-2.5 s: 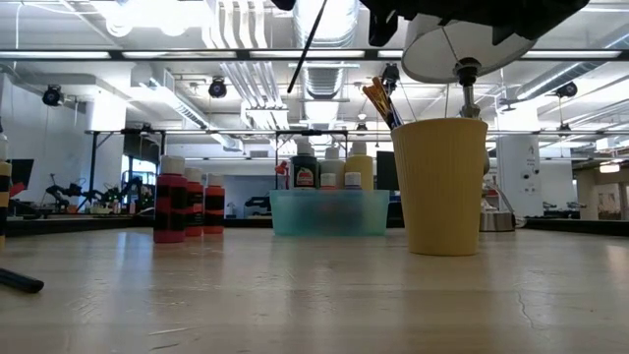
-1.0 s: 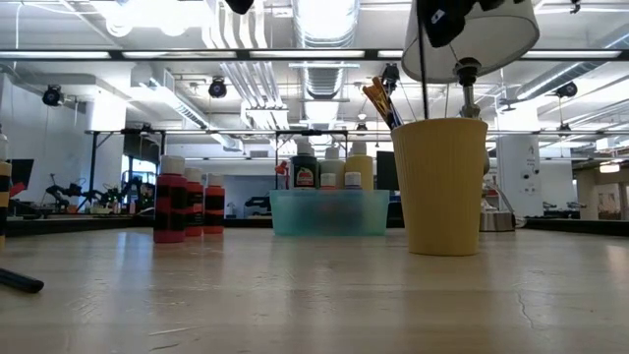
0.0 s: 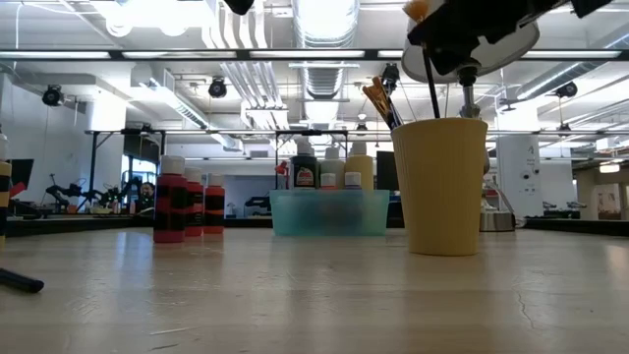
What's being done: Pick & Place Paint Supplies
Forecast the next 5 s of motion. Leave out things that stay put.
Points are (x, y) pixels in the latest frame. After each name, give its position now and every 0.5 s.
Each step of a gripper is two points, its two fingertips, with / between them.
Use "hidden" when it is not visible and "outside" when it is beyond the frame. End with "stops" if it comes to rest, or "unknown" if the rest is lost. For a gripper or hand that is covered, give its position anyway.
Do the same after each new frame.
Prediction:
black fan paintbrush with orange bristles: (432, 90) (440, 117) (442, 127) (417, 156) stops
robot's left gripper: outside outside outside outside outside outside outside outside (276, 13)/outside (230, 60)/(235, 48) (205, 103)/(218, 99)
robot's right gripper: (413, 36)/(412, 36) (420, 64)/(419, 64) (425, 71)/(421, 77) (433, 63)/(416, 82) (463, 48)/(446, 65) (489, 31)/(480, 41) (487, 33)/(483, 37) (482, 46)/(477, 51) (476, 30)/(471, 36) (522, 38)/(521, 39) (534, 24)/(534, 24)

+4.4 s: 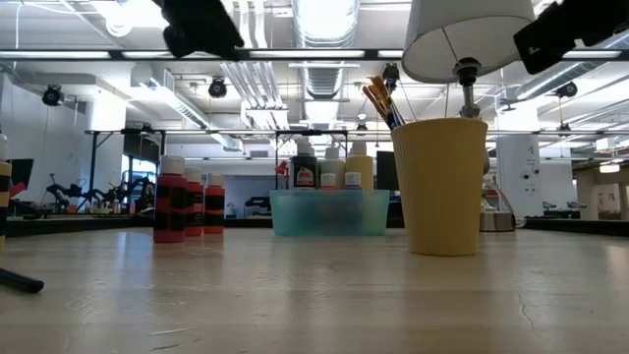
small orange-red paint bottle: (214, 205) (214, 205) (214, 205) (214, 205) (214, 205) (218, 196) (230, 176) (275, 125) (295, 147) (301, 171) (307, 198)
robot's left gripper: (236, 53)/(239, 39) (206, 98)/(219, 93) (206, 136)/(219, 135) (207, 157)/(221, 157) (207, 174)/(220, 176) (209, 174)/(218, 175) (220, 151)/(229, 150) (264, 92)/(272, 86) (281, 123)/(290, 118) (287, 148)/(297, 145) (295, 169)/(305, 168)
robot's right gripper: (516, 37)/(515, 38) (534, 24)/(534, 24) stops

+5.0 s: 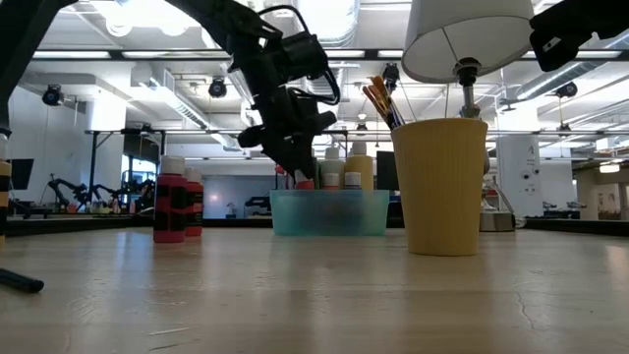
robot's left gripper: (295, 169)/(305, 168) (293, 171)/(303, 170) (294, 173)/(304, 173) (297, 172)/(308, 171) (297, 170)/(312, 168) (281, 146)/(294, 144) (256, 116)/(267, 113) (235, 110)/(243, 109) (209, 85)/(211, 81) (138, 55)/(138, 49) (12, 25)/(21, 14)

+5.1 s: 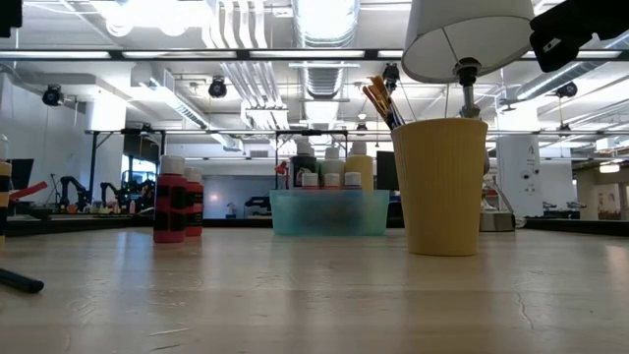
small yellow paint bottle: (1, 194) (1, 194) (1, 194) (1, 194) (1, 194) (1, 194) (2, 194) (11, 191) (47, 171) (187, 147) (280, 122)
robot's left gripper: (1, 30)/(14, 20) outside outside outside/(16, 102) outside/(6, 140) outside/(2, 146) outside outside (12, 130)/(30, 129) (169, 108)/(183, 96) (263, 94)/(274, 87)

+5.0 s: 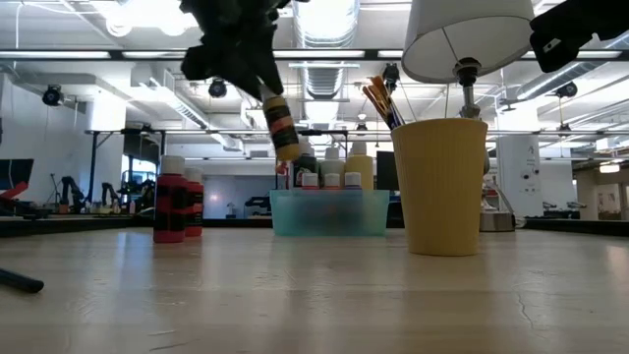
small yellow paint bottle: (280, 122) (287, 121) (285, 142) (283, 163) (287, 183) (291, 199) stops
robot's left gripper: (263, 94)/(274, 87) (271, 95)/(281, 89) (269, 110)/(279, 107) (271, 133)/(282, 131) (276, 154)/(286, 154) (281, 173)/(292, 174) (284, 172)/(298, 174) (280, 145)/(297, 144) (267, 79)/(282, 68) (250, 45)/(262, 29) (217, 56)/(230, 44)

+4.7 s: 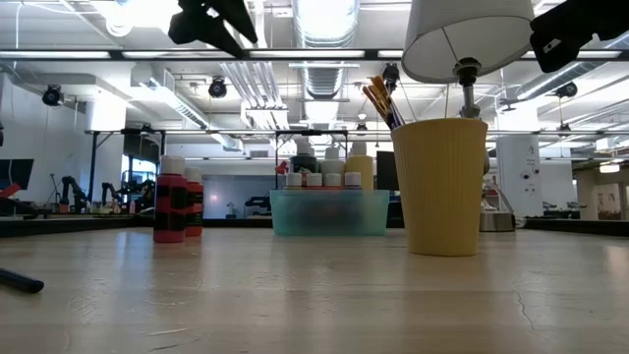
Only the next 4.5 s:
robot's left gripper: (239, 50)/(251, 35) (210, 53)/(223, 40) (186, 50)/(198, 38) (149, 92)/(165, 86) (142, 127)/(148, 123) (150, 151)/(153, 148) (164, 156)/(165, 154) (169, 153)/(170, 151) (121, 136)/(120, 130) outside

